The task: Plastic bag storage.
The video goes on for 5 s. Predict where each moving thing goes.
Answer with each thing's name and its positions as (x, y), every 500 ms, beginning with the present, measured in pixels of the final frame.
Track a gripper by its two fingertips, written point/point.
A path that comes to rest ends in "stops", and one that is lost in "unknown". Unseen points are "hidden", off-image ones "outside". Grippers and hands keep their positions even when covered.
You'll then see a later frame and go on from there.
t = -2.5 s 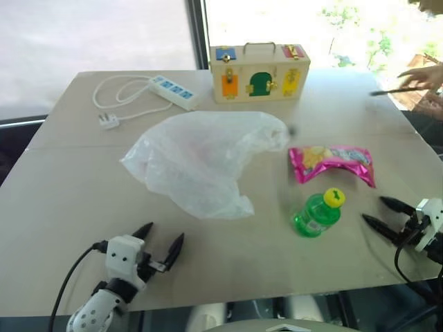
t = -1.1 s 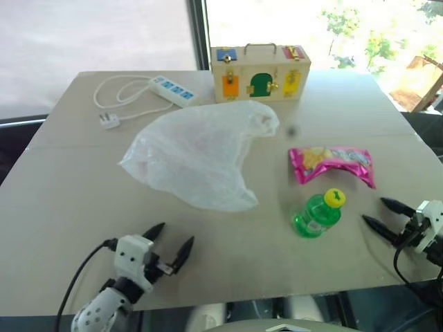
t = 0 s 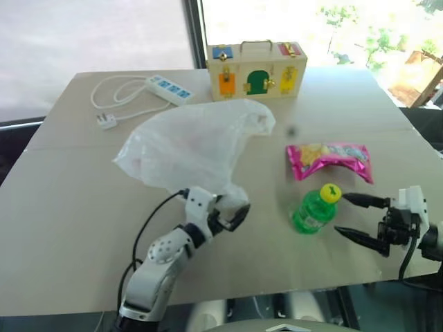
left gripper: (226, 194)/(251, 204) (204, 194)/(232, 206) (219, 182)/(246, 201) (223, 178)/(249, 193) (225, 182)/(245, 194) (226, 185)/(241, 195) (228, 181)/(250, 198) (232, 181)/(252, 203) (237, 176)/(255, 203) (231, 182)/(236, 188) (213, 183)/(216, 183)
right gripper: (334, 227)/(341, 195) (350, 197)/(358, 166) (348, 193)/(353, 160) (347, 191)/(350, 156) (345, 191)/(348, 157) (343, 191)/(345, 158) (343, 191)/(345, 158) (342, 191)/(345, 158) (341, 192)/(345, 158) (341, 193)/(345, 160) (338, 203)/(334, 167)

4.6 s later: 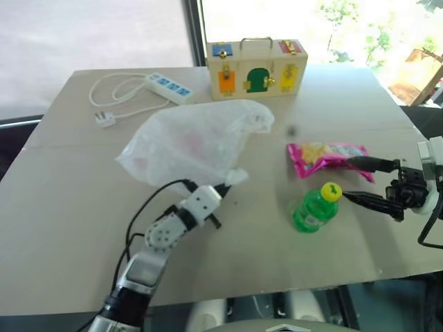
white plastic bag: (192, 144) (186, 144) (187, 147) (190, 153) (194, 155) (198, 155) (208, 151) (210, 157) (216, 163) (211, 162) (212, 160)
green bottle with yellow cap: (316, 209) (318, 209) (317, 206) (301, 180) (269, 150) (250, 151) (254, 142) (240, 155) (226, 164) (210, 168) (203, 169)
left gripper: (229, 183)/(232, 185) (213, 183)/(216, 183) (214, 184)/(217, 184) (217, 189)/(219, 190) (227, 188)/(229, 188) (238, 181)/(240, 182) (251, 165)/(253, 166) (258, 173)/(260, 174) (256, 202)/(258, 204) (228, 181)/(230, 182) (211, 179)/(213, 180)
right gripper: (341, 193)/(345, 160) (331, 207)/(328, 172) (301, 221)/(305, 188) (282, 189)/(290, 166) (251, 148)/(267, 137) (236, 140)/(252, 140) (253, 125)/(263, 130) (237, 147)/(251, 141) (237, 157)/(251, 146) (270, 161)/(285, 153) (320, 163)/(332, 133)

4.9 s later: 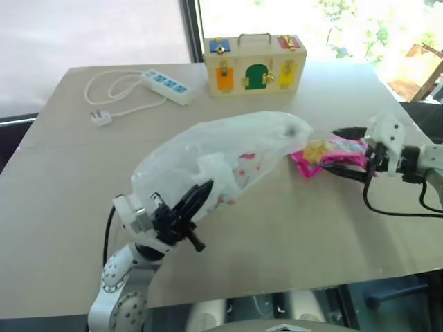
white plastic bag: (213, 160) (209, 160) (209, 159) (205, 157) (203, 154) (208, 147) (215, 147) (215, 148) (218, 150) (224, 121) (222, 85)
green bottle with yellow cap: (204, 169) (201, 169) (202, 170) (201, 172) (200, 172) (197, 172) (199, 172) (200, 172) (200, 171) (208, 161) (219, 148)
pink snack packet: (332, 154) (325, 154) (306, 149) (285, 143) (252, 145) (196, 140) (201, 144) (204, 145) (206, 145) (220, 132) (233, 114)
left gripper: (211, 180)/(213, 181) (210, 176)/(213, 177) (216, 181)/(218, 182) (222, 185)/(224, 186) (231, 181)/(233, 182) (242, 169)/(244, 170) (231, 169)/(233, 170) (235, 171)/(237, 172) (222, 167)/(224, 168) (153, 94)/(155, 95) (87, 36)/(94, 37)
right gripper: (318, 165)/(330, 132) (326, 156)/(341, 137) (304, 141)/(310, 136) (277, 130)/(281, 130) (244, 129)/(247, 131) (207, 130)/(211, 126) (260, 167)/(266, 141) (267, 100)/(286, 91) (271, 115)/(273, 113) (305, 74)/(307, 72) (327, 55)/(332, 50)

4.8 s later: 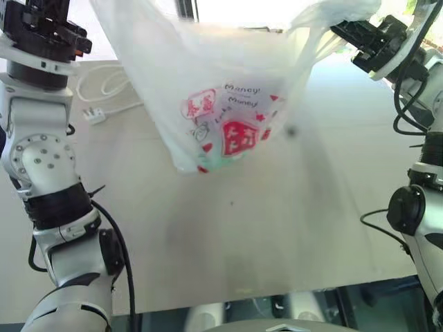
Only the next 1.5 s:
white plastic bag: (224, 82) (220, 91) (215, 99) (213, 103)
green bottle with yellow cap: (217, 148) (221, 148) (226, 149) (227, 149)
left gripper: (73, 0)/(76, 0) (108, 89)/(121, 93) (142, 179)/(167, 186) (159, 218)/(188, 227)
right gripper: (330, 27)/(332, 24) (324, 98)/(331, 88) (319, 168)/(331, 152) (318, 203)/(332, 183)

